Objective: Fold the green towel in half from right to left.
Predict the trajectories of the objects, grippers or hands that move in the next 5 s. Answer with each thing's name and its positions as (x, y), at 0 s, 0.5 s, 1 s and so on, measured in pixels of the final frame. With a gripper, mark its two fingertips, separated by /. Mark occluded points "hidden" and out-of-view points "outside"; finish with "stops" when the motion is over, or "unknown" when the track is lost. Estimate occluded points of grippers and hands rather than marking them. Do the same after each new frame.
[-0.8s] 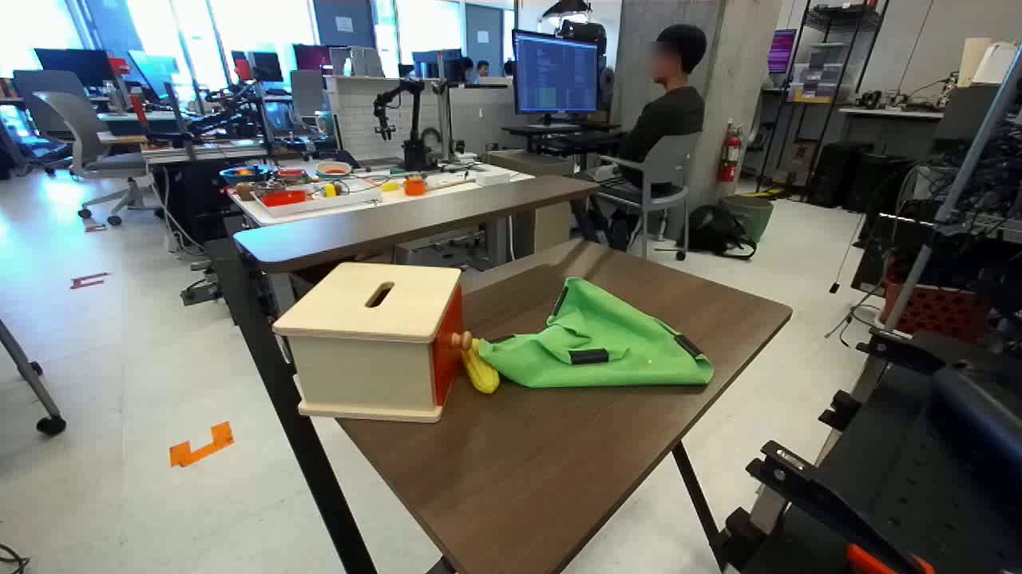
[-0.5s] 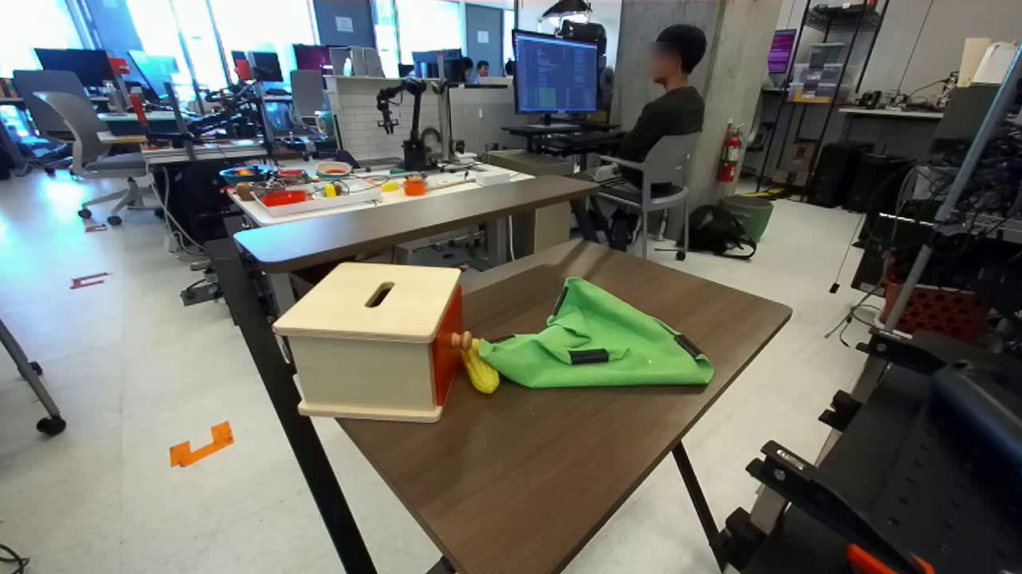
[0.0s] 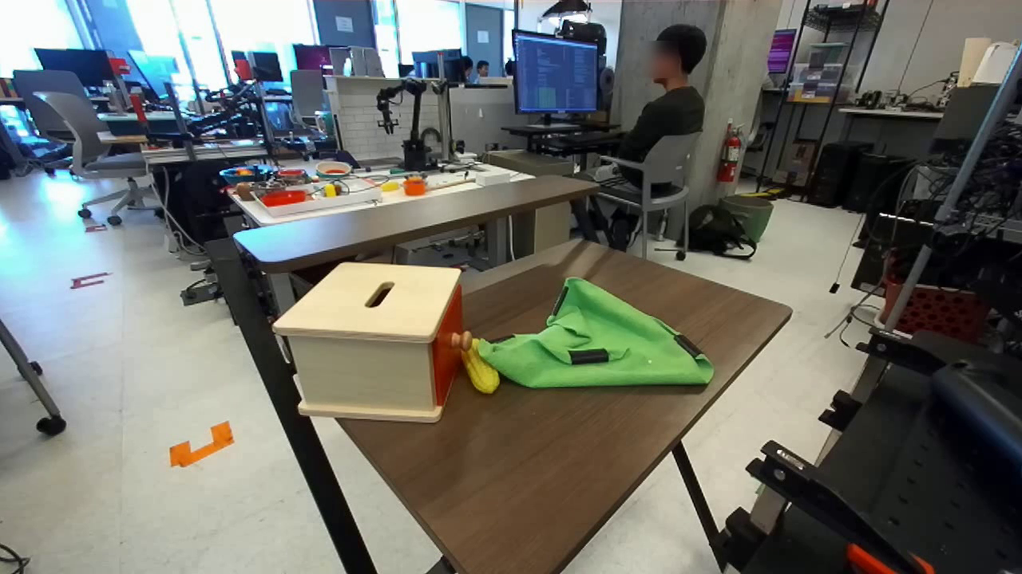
gripper: outside outside (903, 44)/(841, 33) (832, 200)/(758, 210) (808, 280)/(740, 294) (800, 319)/(737, 335) (775, 331)/(714, 344) (764, 335)/(700, 343) (745, 352)/(704, 357) (731, 355)/(716, 357) (746, 347)/(695, 353)

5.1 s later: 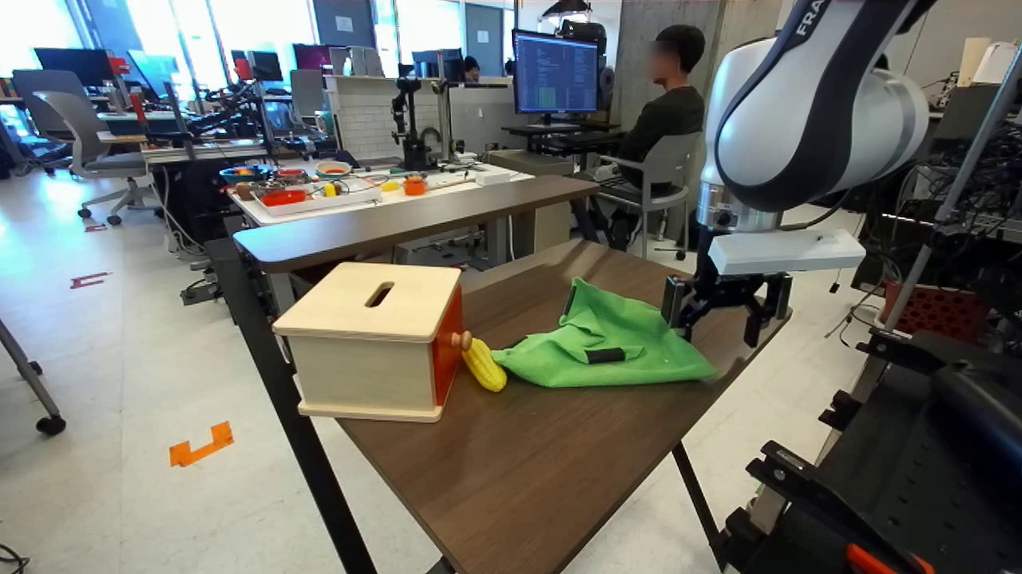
green towel: (610, 341) (602, 346) (602, 346) (603, 346) (603, 346) (616, 340) (638, 330) (652, 323) (636, 329) (620, 335) (610, 338)
gripper: (747, 345)/(688, 350) (741, 344)/(677, 348) (724, 332)/(660, 333) (714, 328)/(650, 328) (713, 348)/(654, 349) (697, 353)/(674, 353) (717, 332)/(714, 332) (690, 295)/(687, 295) (625, 292)/(622, 292) (617, 354)/(614, 355) (631, 322)/(598, 323)

